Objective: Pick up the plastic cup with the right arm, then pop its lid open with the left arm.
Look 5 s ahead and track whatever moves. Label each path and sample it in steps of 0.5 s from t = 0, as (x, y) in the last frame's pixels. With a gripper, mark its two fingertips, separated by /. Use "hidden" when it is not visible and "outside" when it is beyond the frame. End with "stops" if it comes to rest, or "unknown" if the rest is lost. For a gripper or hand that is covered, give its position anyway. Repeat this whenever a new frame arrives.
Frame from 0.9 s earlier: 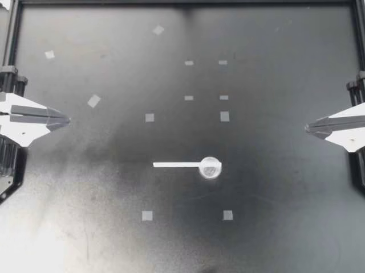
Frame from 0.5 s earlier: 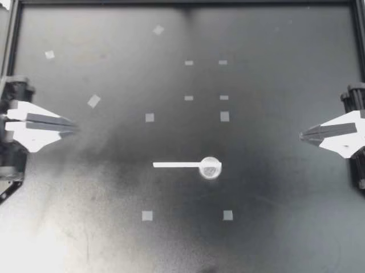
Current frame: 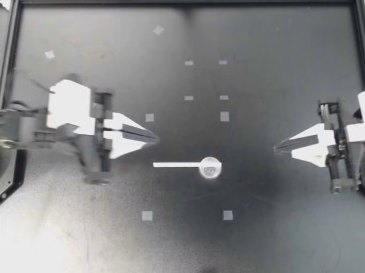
clear plastic cup: (210, 168) (210, 168) (210, 168) (210, 168) (210, 168) (213, 167) (213, 170) (213, 173) (212, 174) (214, 171) (228, 163)
clear plastic lid: (210, 168) (210, 168) (210, 168) (210, 168) (210, 168) (209, 167) (208, 170) (207, 173) (207, 174) (209, 171) (226, 162)
robot's left gripper: (150, 138)/(150, 138) (179, 151)/(179, 151) (190, 164)/(190, 164) (198, 167)/(198, 167) (200, 169)/(200, 169) (201, 164)/(201, 164) (201, 164)/(201, 164) (201, 164)/(201, 164) (201, 164)/(201, 164) (193, 160)/(193, 160) (173, 152)/(175, 169)
robot's right gripper: (280, 147)/(280, 147) (272, 151)/(271, 150) (253, 165)/(252, 152) (235, 184)/(236, 155) (226, 187)/(227, 158) (225, 188)/(228, 160) (226, 187)/(228, 158) (218, 185)/(218, 154) (216, 180)/(216, 160) (219, 176)/(219, 161) (234, 170)/(231, 152)

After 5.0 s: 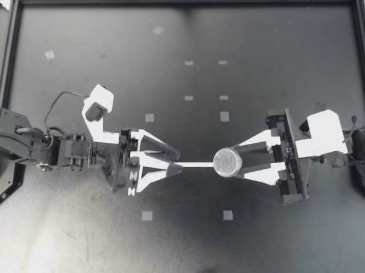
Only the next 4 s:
clear plastic cup: (228, 163) (228, 163) (219, 164) (222, 164) (224, 165) (225, 158) (228, 154) (227, 157) (225, 159)
clear plastic lid: (226, 162) (228, 162) (219, 164) (221, 163) (170, 234) hidden hidden hidden hidden
robot's left gripper: (173, 152)/(175, 169) (197, 151)/(189, 151) (200, 160)/(193, 161) (201, 162)/(195, 163) (200, 163)/(193, 166) (191, 161)/(187, 180) (180, 154)/(178, 187) stops
robot's right gripper: (234, 170)/(231, 152) (233, 170)/(230, 150) (222, 172)/(219, 152) (225, 170)/(223, 152) (227, 172)/(225, 155) (227, 168)/(225, 151) (230, 166)/(227, 150) (227, 171)/(224, 155) (227, 171)/(224, 155)

